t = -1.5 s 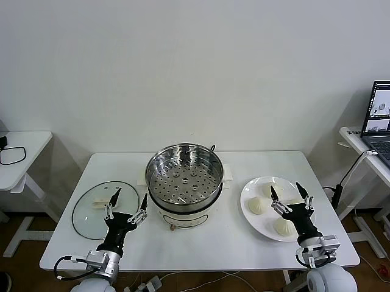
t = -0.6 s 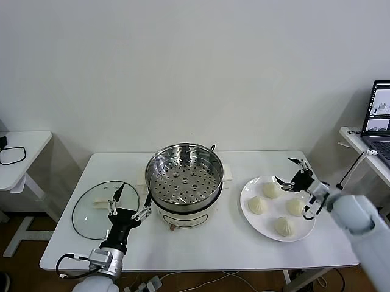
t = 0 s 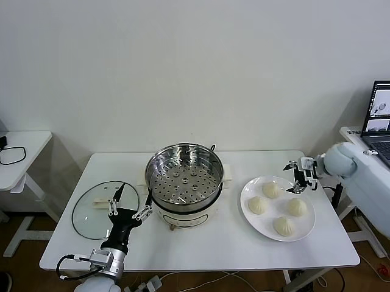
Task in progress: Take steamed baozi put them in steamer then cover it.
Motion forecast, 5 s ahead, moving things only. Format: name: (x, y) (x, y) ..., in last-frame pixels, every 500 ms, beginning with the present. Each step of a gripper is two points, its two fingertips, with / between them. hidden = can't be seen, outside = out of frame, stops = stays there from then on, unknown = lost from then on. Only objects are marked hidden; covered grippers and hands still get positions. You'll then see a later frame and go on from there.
white baozi: (272, 190) (272, 190) (271, 189) (268, 184) (261, 171) (253, 158) (240, 151) (218, 155) (197, 159) (184, 162) (183, 163)
robot's left gripper: (123, 183)/(151, 188) (123, 183)/(151, 188) (123, 183)/(151, 188) (122, 183)/(150, 188) (121, 183)/(150, 187) (119, 182)/(148, 187) (114, 181)/(143, 185) (106, 183)/(135, 188) (101, 184)/(130, 188) stops
robot's right gripper: (286, 173)/(289, 193) (280, 177)/(284, 196) (275, 178)/(279, 197) (273, 180)/(277, 196) (275, 177)/(279, 192) (259, 149)/(270, 164) (215, 142)/(234, 149) (185, 149)/(204, 151) (180, 156)/(197, 158) (178, 158)/(198, 160) (191, 142)/(213, 150)

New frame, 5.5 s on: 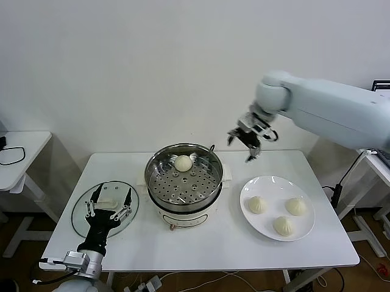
white baozi: (257, 205) (257, 205) (257, 205) (257, 205) (257, 205) (259, 203) (256, 192) (243, 170) (200, 168) (173, 173) (165, 179)
robot's left gripper: (101, 184)/(130, 188) (101, 184)/(131, 188) (102, 185)/(131, 189) (104, 186)/(133, 190) (104, 185)/(133, 190) (104, 185)/(133, 189) (106, 184)/(135, 188) (103, 181)/(132, 186) (95, 180)/(125, 185) (91, 181)/(121, 185) (91, 182)/(121, 186)
robot's right gripper: (245, 151)/(259, 171) (266, 181)/(275, 202) (267, 191)/(273, 211) (261, 193)/(265, 213) (257, 194)/(261, 213) (260, 197)/(263, 212) (263, 182)/(266, 199) (235, 159)/(239, 178) (193, 158)/(196, 176) (170, 166)/(173, 183) (165, 168)/(167, 187)

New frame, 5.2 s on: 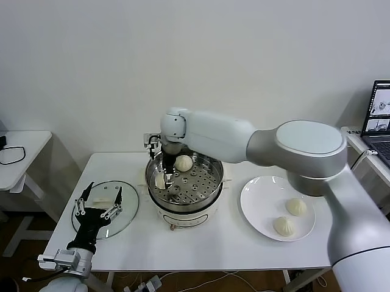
white baozi: (284, 226) (284, 226) (284, 226) (284, 226) (284, 226) (284, 218) (284, 211) (270, 195) (235, 166) (210, 155) (198, 173)
robot's left gripper: (91, 182)/(121, 186) (94, 182)/(124, 187) (96, 183)/(126, 188) (97, 184)/(126, 188) (98, 184)/(127, 189) (99, 184)/(129, 188) (100, 183)/(130, 188) (100, 183)/(130, 187) (97, 182)/(126, 187) (90, 183)/(120, 187) (88, 184)/(117, 188)
robot's right gripper: (170, 165)/(173, 185) (228, 156)/(235, 177) (274, 187)/(285, 209) (282, 206)/(293, 228) (284, 215)/(295, 236) (284, 217)/(293, 236) (285, 213)/(292, 230) (278, 170)/(286, 186) (233, 140)/(250, 151) (188, 159)/(208, 162) (175, 184)/(196, 185)

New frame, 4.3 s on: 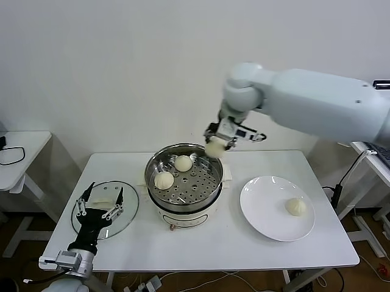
white baozi: (214, 148) (203, 166) (191, 184) (184, 194) stops
robot's left gripper: (92, 182)/(122, 187) (88, 183)/(118, 188) (88, 184)/(117, 189) (87, 184)/(117, 189) (89, 184)/(118, 188) (92, 183)/(122, 188) (97, 183)/(126, 188) (100, 184)/(129, 189) (101, 184)/(130, 189) stops
robot's right gripper: (202, 146)/(221, 152) (178, 176)/(198, 177) (175, 190)/(194, 190) (176, 192)/(197, 194) (186, 174)/(210, 181) (252, 165)/(270, 183) (290, 185)/(302, 205) (299, 194)/(308, 214) (297, 195)/(305, 215) (295, 197)/(303, 215) (296, 197)/(303, 213)

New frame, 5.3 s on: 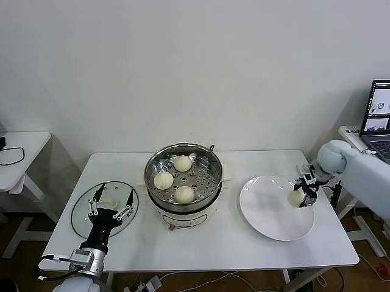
white baozi: (296, 198) (263, 182) (230, 167) (203, 163) (199, 172) (201, 178) stops
robot's left gripper: (103, 183)/(132, 188) (103, 181)/(132, 187) (97, 180)/(125, 185) (91, 182)/(120, 186) (90, 181)/(118, 186) (89, 181)/(117, 185) (88, 182)/(117, 186) (89, 179)/(118, 183) (92, 176)/(121, 180) (94, 177)/(123, 182) (91, 184)/(113, 195)
robot's right gripper: (296, 188)/(302, 205) (272, 161)/(278, 180) (231, 149)/(237, 168) (204, 155)/(209, 171) (200, 164)/(206, 180) (202, 168)/(208, 185) (209, 160)/(215, 179) (224, 149)/(226, 171) (238, 121)/(223, 141) (272, 145)/(247, 153) (285, 170)/(259, 172)

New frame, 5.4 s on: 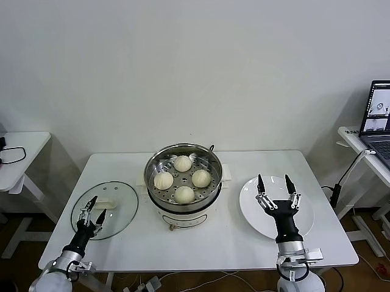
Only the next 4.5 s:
glass lid with white handle: (105, 210) (105, 210) (105, 210) (106, 209) (103, 204) (91, 195) (101, 182) (132, 174) (164, 167) (182, 166)
robot's left gripper: (96, 195)/(106, 208) (97, 192)/(102, 206) (100, 185)/(104, 199) (105, 183)/(108, 194) (108, 188)/(109, 191) (93, 175)/(94, 177) (95, 158)/(96, 160) (130, 149)/(131, 152) (163, 141)/(163, 144) (184, 142)/(185, 144)
robot's right gripper: (288, 176)/(262, 176) (289, 180)/(262, 179) (290, 182)/(264, 182) (290, 185)/(263, 184) (289, 185)/(263, 185) (289, 183)/(262, 183) (288, 184)/(262, 184) (287, 186)/(261, 186) (291, 188)/(264, 188) (291, 189)/(264, 189)

